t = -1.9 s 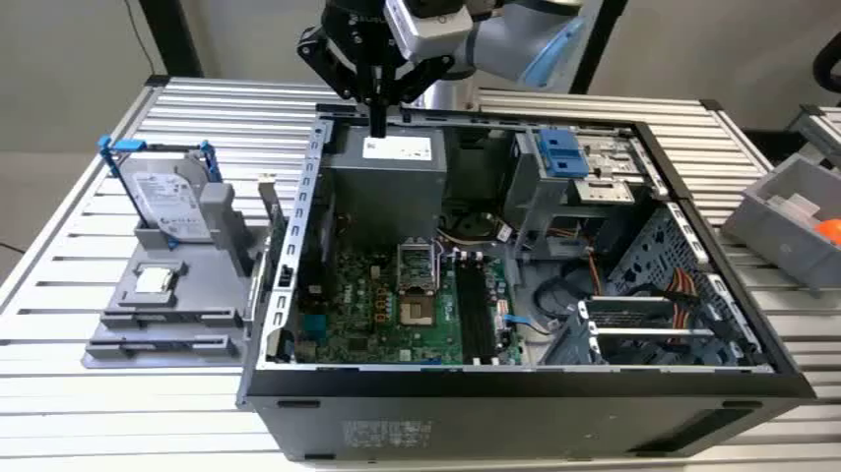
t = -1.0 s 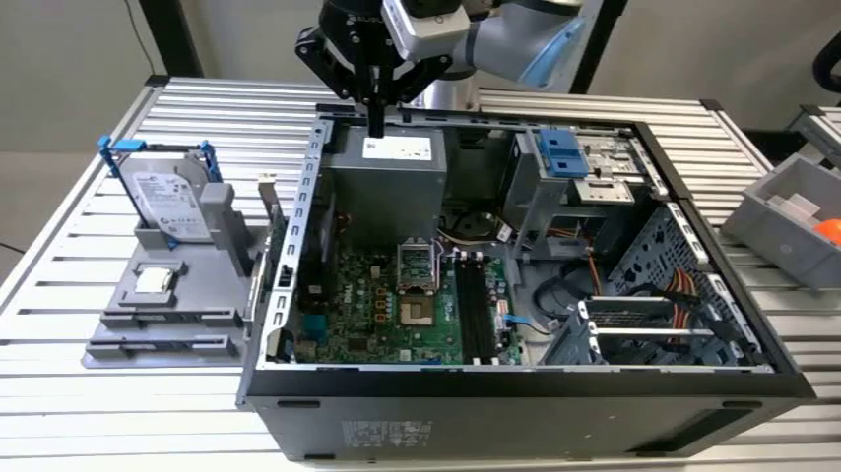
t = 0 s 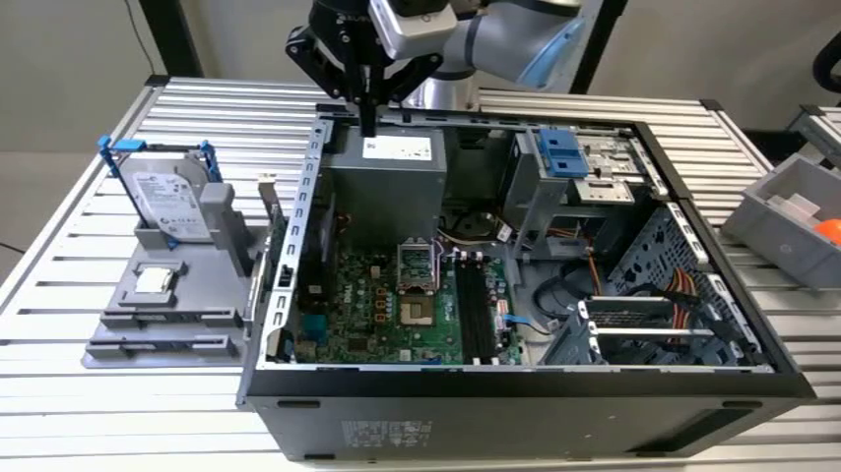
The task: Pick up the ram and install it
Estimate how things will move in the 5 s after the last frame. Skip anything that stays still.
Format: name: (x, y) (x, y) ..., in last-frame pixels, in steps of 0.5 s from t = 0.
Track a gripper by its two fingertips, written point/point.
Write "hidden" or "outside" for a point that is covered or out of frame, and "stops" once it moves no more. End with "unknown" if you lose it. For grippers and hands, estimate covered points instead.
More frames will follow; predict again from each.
gripper: (371, 131)/(371, 131) (366, 131)/(366, 131) (363, 131)/(363, 131) (360, 131)/(360, 131) (356, 130)/(356, 130) (352, 130)/(352, 130) (348, 130)/(348, 130) (343, 130)/(343, 130) (339, 130)/(339, 130) (334, 129)/(334, 129) (328, 129)/(328, 129)

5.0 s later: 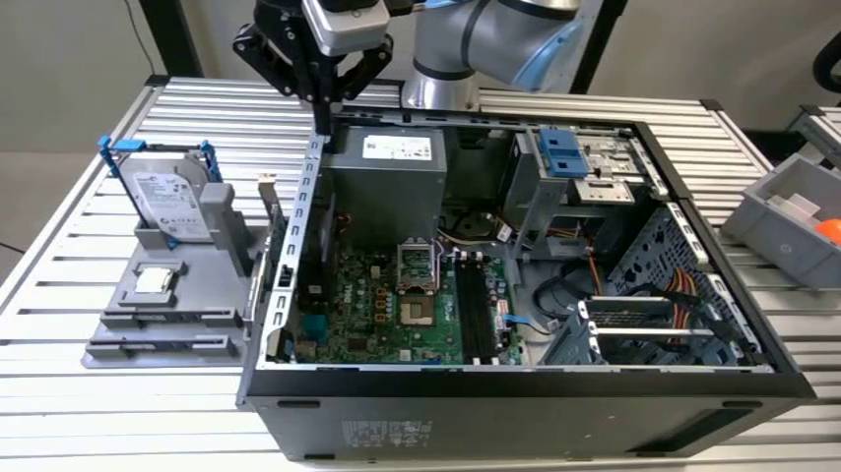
gripper: (328, 129)/(328, 129) (323, 129)/(323, 129) (318, 128)/(318, 128) (314, 128)/(314, 128) (309, 128)/(309, 128) (305, 127)/(305, 127) (300, 127)/(300, 127) (296, 127)/(296, 127) (293, 126)/(293, 126) (290, 126)/(290, 126) (286, 126)/(286, 126)

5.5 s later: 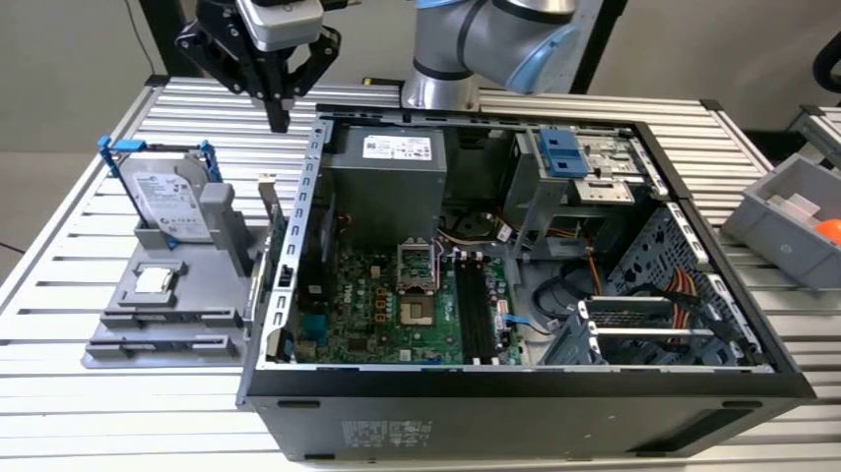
gripper: (283, 126)/(283, 126) (280, 126)/(280, 126) (277, 125)/(277, 125) (274, 125)/(274, 125) (271, 125)/(271, 125) (268, 125)/(268, 125) (264, 125)/(264, 125) (261, 125)/(261, 125) (258, 124)/(258, 124) (254, 124)/(254, 124) (251, 124)/(251, 124)

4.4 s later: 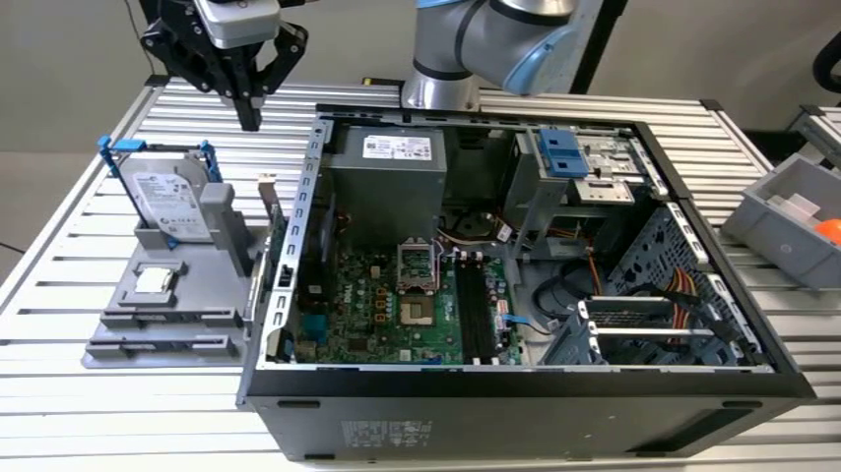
gripper: (255, 124)/(255, 124) (252, 124)/(252, 124) (248, 124)/(248, 124) (244, 123)/(244, 123) (238, 123)/(238, 123) (232, 123)/(232, 123) (228, 123)/(228, 123) (225, 123)/(225, 123) (221, 122)/(221, 122) stops

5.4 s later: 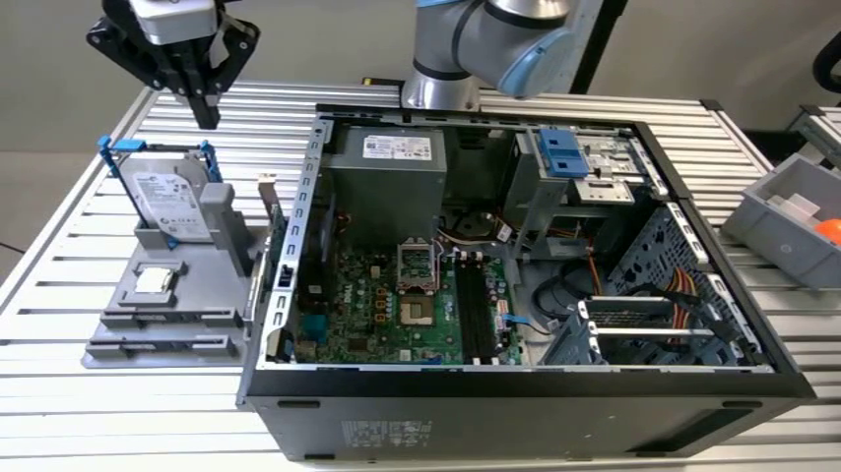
gripper: (212, 122)/(212, 122) (209, 122)/(209, 122) (203, 122)/(203, 122) (195, 121)/(195, 121) (187, 121)/(187, 121) (178, 121)/(178, 121) (168, 120)/(168, 120) (161, 120)/(161, 120) (152, 120)/(152, 120) (143, 119)/(143, 119) (143, 119)/(143, 119)

